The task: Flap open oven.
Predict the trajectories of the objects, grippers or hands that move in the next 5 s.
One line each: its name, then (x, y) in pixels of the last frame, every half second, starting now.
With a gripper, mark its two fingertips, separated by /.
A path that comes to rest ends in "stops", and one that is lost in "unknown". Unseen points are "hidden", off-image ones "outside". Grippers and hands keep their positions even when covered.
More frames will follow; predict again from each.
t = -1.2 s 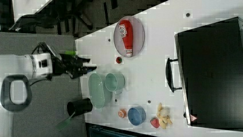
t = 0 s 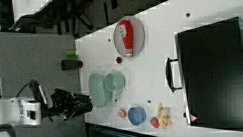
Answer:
oven door with black handle: (179, 75) (179, 75) (179, 75) (179, 75) (179, 75) (179, 75) (178, 75) (176, 74) (174, 74) (173, 74) (172, 73)
black robot gripper: (90, 97)/(91, 100) (101, 93)/(104, 96) (124, 89)/(125, 91) (154, 85)/(151, 87) (164, 82)/(160, 84) (174, 79)/(170, 81) (177, 77)/(174, 79) (171, 76)/(169, 78) (168, 77)/(166, 78) (166, 77)/(165, 78) (160, 78)/(159, 79)

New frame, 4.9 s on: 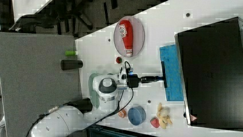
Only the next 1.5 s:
black robot gripper: (165, 78)/(163, 79) (144, 76)/(144, 78) (124, 75)/(126, 78) (113, 74)/(115, 77)

